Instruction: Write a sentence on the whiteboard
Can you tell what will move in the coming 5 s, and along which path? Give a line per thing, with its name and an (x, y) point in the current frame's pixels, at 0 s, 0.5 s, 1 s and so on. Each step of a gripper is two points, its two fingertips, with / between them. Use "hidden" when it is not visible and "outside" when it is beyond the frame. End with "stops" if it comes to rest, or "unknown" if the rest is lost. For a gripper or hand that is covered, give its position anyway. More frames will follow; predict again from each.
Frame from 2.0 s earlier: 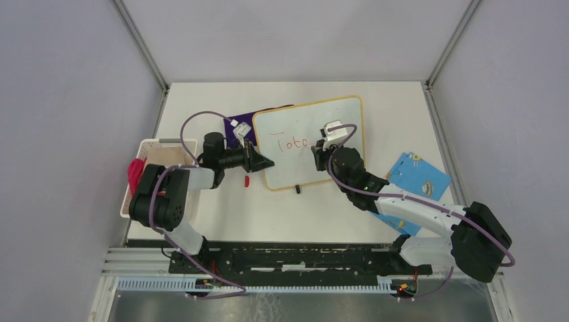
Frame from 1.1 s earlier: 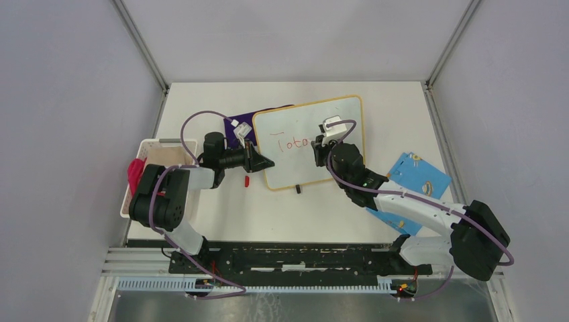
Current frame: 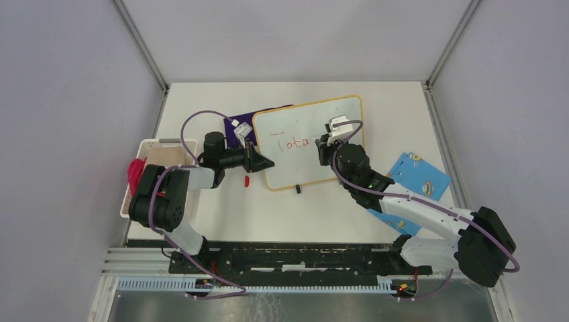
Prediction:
white marker with red tip: (317, 142) (317, 140) (318, 141) (321, 145) (323, 138) (324, 137) (323, 142) (321, 146) (320, 149) (324, 142) (328, 134)
robot's right gripper: (318, 139)/(321, 138) (318, 137)/(320, 136) (319, 139)/(322, 138) (323, 144)/(325, 143) (324, 133)/(327, 133) (324, 134)/(327, 133) (325, 143)/(328, 142) (319, 149)/(322, 148) (322, 144)/(324, 143) (335, 125)/(337, 124) (330, 127)/(333, 126)

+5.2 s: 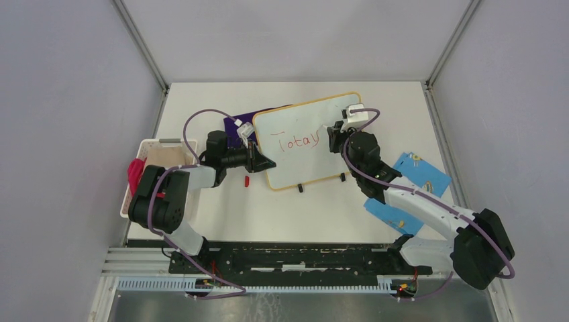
robot's right gripper: (330, 127)/(333, 127) (330, 127)/(333, 126) (332, 127)/(335, 127) (340, 127)/(342, 127) (339, 129)/(341, 129) (335, 128)/(337, 128) (334, 131)/(336, 131) (338, 132)/(341, 132) (339, 133)/(342, 133) (337, 136)/(339, 136) (333, 136)/(335, 136)

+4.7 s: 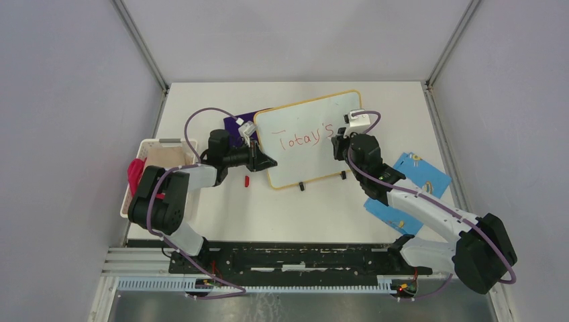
white marker with red tip: (334, 140) (338, 139) (322, 161) (303, 176) (297, 172) (292, 167) (290, 166) (292, 165) (293, 168) (297, 171) (298, 166)
robot's right gripper: (334, 137)/(337, 137) (336, 136)/(338, 136) (317, 158)/(320, 156) (304, 176)/(306, 174) (297, 171)/(299, 170) (289, 167)/(292, 166) (288, 168)/(291, 166) (290, 166)/(292, 164) (292, 167)/(294, 166) (296, 171)/(298, 170) (298, 161)/(300, 160)

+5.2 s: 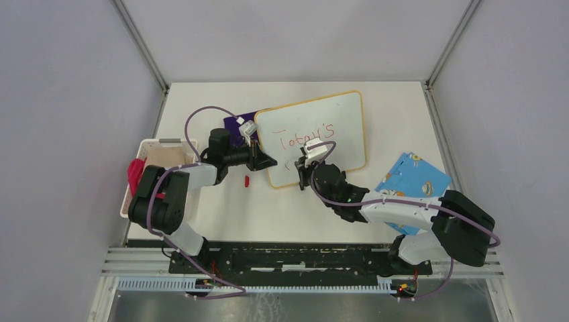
white marker with red tip: (299, 164) (298, 166) (298, 170) (297, 177) (290, 180) (302, 169) (304, 165) (303, 166) (304, 169) (304, 169) (304, 165)
robot's right gripper: (297, 161)/(299, 160) (297, 164)/(299, 163) (297, 168)/(299, 167) (296, 178)/(298, 176) (288, 177)/(290, 176) (306, 162)/(308, 161) stops

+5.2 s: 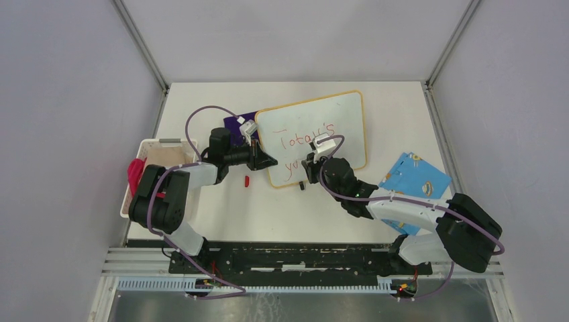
white marker with red tip: (304, 163) (302, 164) (302, 164) (304, 161) (306, 163) (307, 164) (312, 170) (313, 167) (312, 162) stops

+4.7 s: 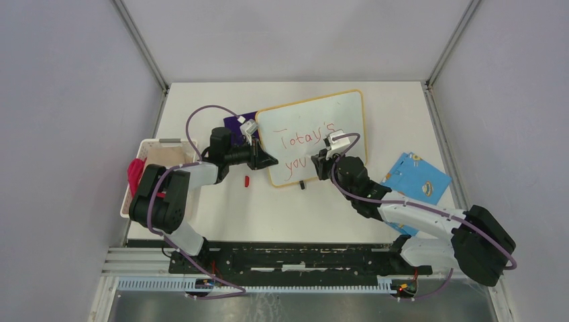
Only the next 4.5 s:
white marker with red tip: (314, 158) (315, 159) (315, 160) (319, 168) (318, 166) (317, 161) (321, 157) (327, 152) (339, 161) (337, 162)
robot's right gripper: (314, 156)/(316, 155) (315, 156)/(317, 156) (315, 158)/(317, 157) (319, 165)/(321, 165) (317, 163)/(319, 162) (317, 158)/(319, 157) (321, 154)/(324, 153) (325, 150)/(327, 149) (343, 165)/(345, 164) (336, 160)/(339, 159)

